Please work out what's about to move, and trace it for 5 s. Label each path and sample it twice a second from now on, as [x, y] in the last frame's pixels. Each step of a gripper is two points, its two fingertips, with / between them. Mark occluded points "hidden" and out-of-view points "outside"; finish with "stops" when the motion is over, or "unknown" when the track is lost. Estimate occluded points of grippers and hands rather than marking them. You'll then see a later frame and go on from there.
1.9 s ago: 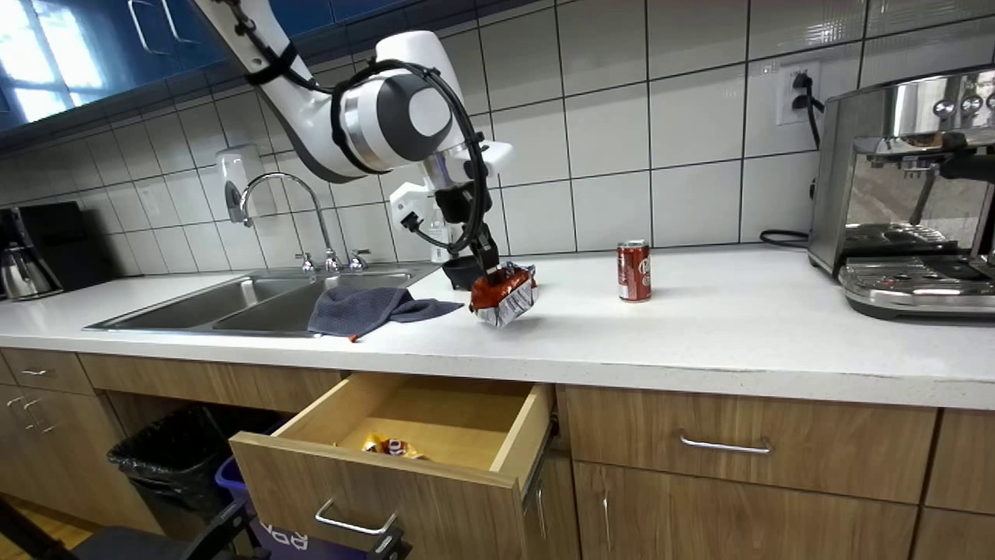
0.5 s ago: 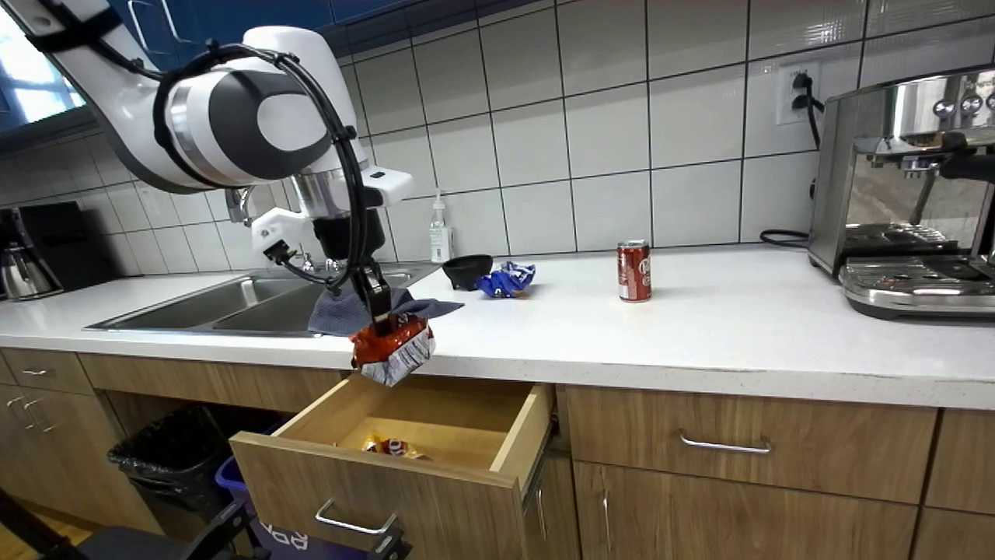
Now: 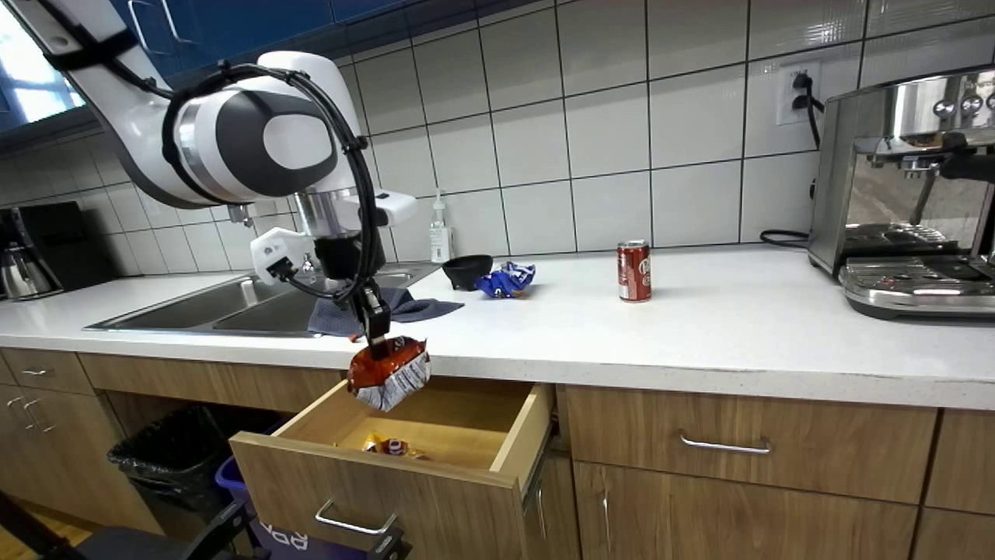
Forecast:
red-orange chip bag: [389, 373] [384, 404] [386, 415] [394, 414] [400, 414] [417, 429] [431, 443] stops
gripper: [381, 356]/[380, 356] [377, 386]/[377, 385] [378, 397]/[377, 397] [385, 394]/[385, 394] [393, 393]/[393, 393] [403, 394]/[390, 383] [408, 388]/[382, 368] [402, 365]/[372, 347] [399, 332]/[366, 317] [404, 309]/[369, 295] [417, 287]/[381, 275]

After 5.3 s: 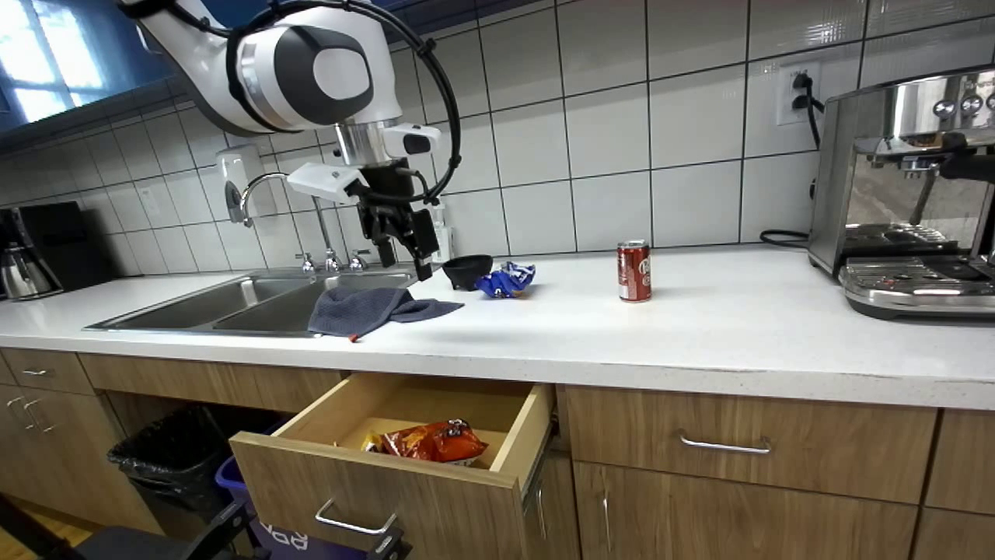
gripper: [426, 278]/[390, 267] [453, 266]/[415, 258] [480, 259]/[441, 254] [494, 258]/[455, 256] [503, 256]/[466, 255] [508, 256]/[471, 255] [508, 256]/[471, 255] [509, 259]/[472, 258] [512, 265]/[475, 264] stops

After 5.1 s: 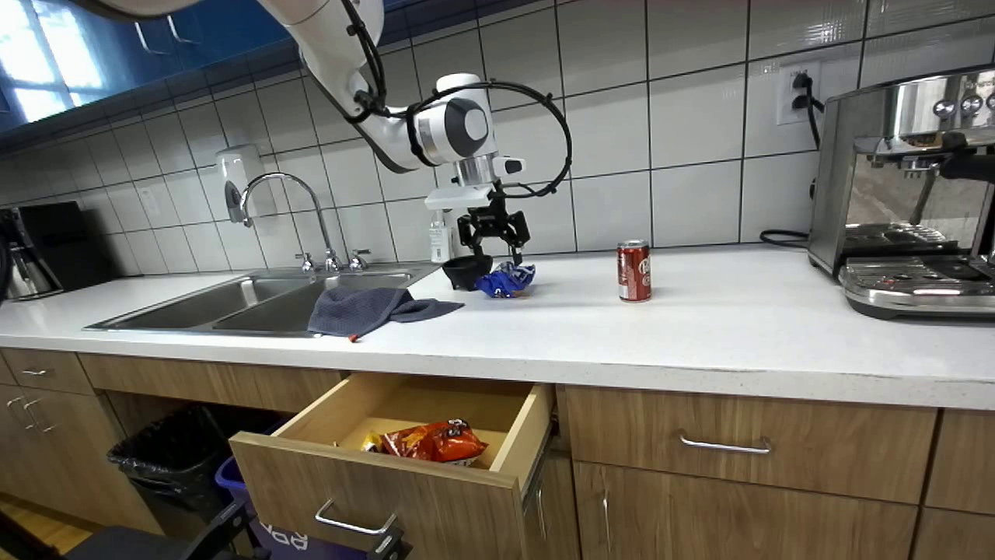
blue chip bag: [505, 280] [505, 280] [505, 280] [507, 280] [505, 279] [504, 277] [495, 277] [487, 278] [473, 284] [454, 295] [435, 307]
gripper: [519, 264]/[483, 265] [521, 267]/[485, 267] [516, 271]/[494, 271] [506, 273]/[505, 273] [506, 271]/[506, 271] [504, 270]/[504, 270] [494, 269]/[494, 269] [486, 269]/[486, 269] [474, 273]/[473, 273] [456, 281]/[456, 281] [432, 295]/[432, 295]

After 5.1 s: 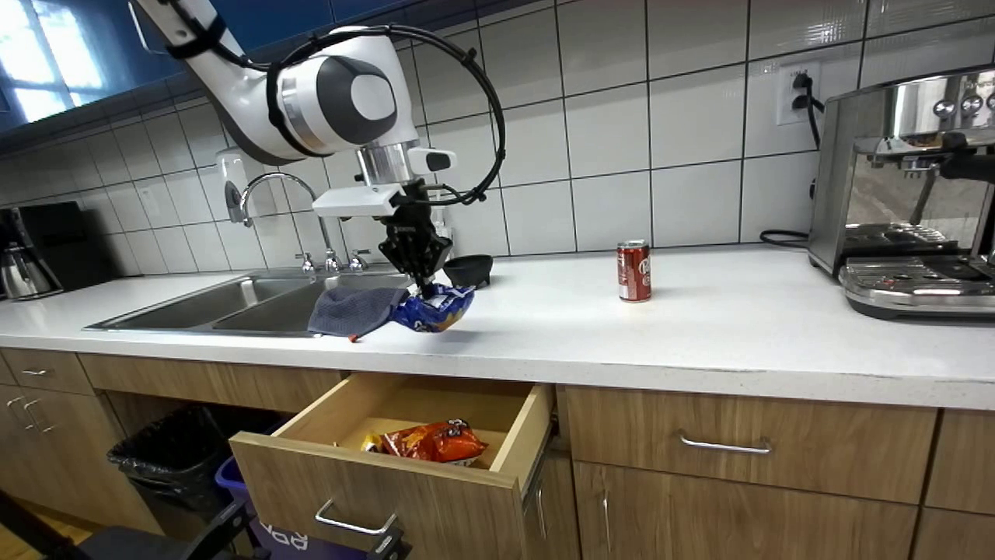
blue chip bag: [432, 308] [402, 331] [386, 345] [385, 358] [384, 367] [384, 376] [384, 383] [385, 390] [388, 395] [396, 402] [405, 410]
gripper: [428, 298]/[428, 298] [397, 320]/[397, 320] [383, 334]/[383, 334] [383, 345]/[382, 345] [381, 356]/[381, 356] [382, 367]/[381, 367] [383, 375]/[382, 375] [383, 383]/[382, 383] [386, 388]/[385, 388] [385, 391]/[385, 391] [397, 389]/[373, 391]

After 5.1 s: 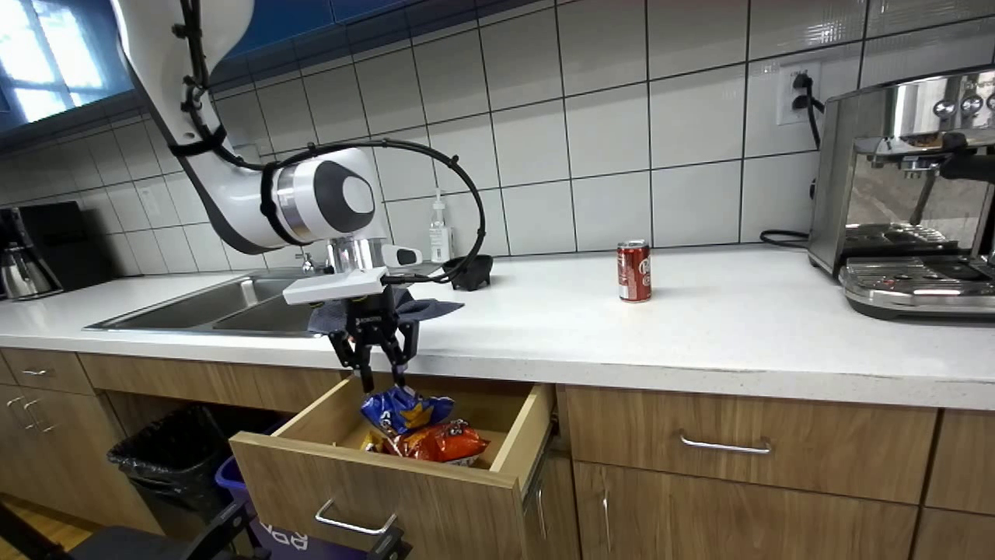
gripper: [400, 388]/[371, 391] [411, 380]/[358, 386] [410, 382]/[358, 387] [400, 388]/[346, 393] [388, 392]/[334, 396] [377, 409]/[322, 412] [371, 422]/[314, 425] [365, 439]/[306, 442] [363, 461]/[303, 463] [373, 461]/[314, 463] [387, 457]/[328, 461]

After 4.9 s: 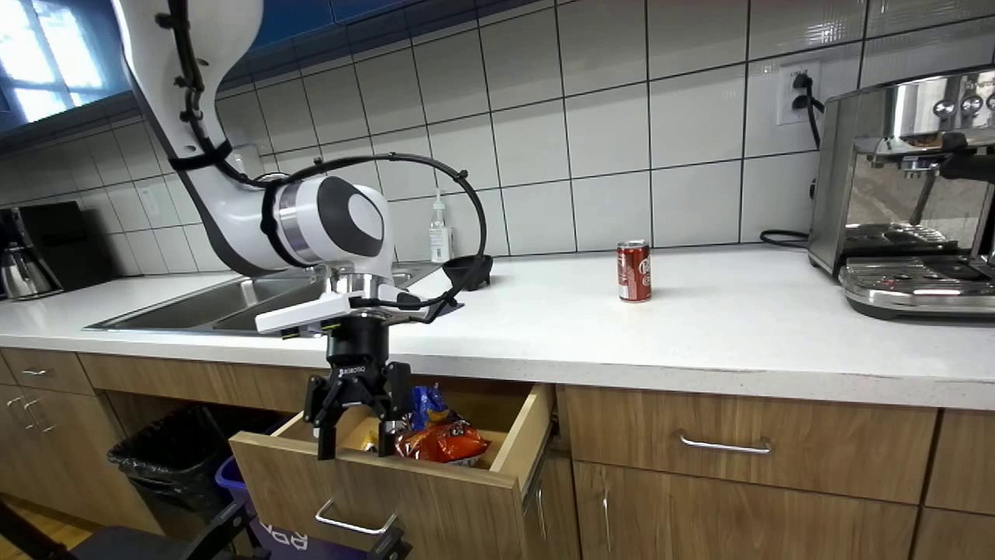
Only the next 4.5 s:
red-orange chip bag: [434, 443] [435, 443] [440, 440] [447, 431] [456, 425] [458, 420] [464, 415] [470, 409] [476, 403] [480, 397]
blue chip bag: [414, 412] [414, 412] [418, 409] [425, 403] [431, 398] [434, 395] [434, 393] [435, 390] stops
wooden drawer: [398, 464] [399, 463] [401, 462] [407, 458] [412, 453] [415, 450] [419, 446] [423, 441] [428, 437] [432, 433]
small yellow snack packet: [392, 448] [392, 447] [395, 443] [401, 436] [406, 428] [409, 425] hidden hidden hidden hidden
gripper: [387, 456]/[328, 460] [389, 464]/[330, 468] [395, 460]/[336, 464] [404, 450]/[347, 455] [416, 441]/[359, 448] [422, 439]/[365, 448] [429, 431]/[374, 440] [435, 424]/[381, 433] [442, 416]/[389, 425] [448, 409]/[396, 418]

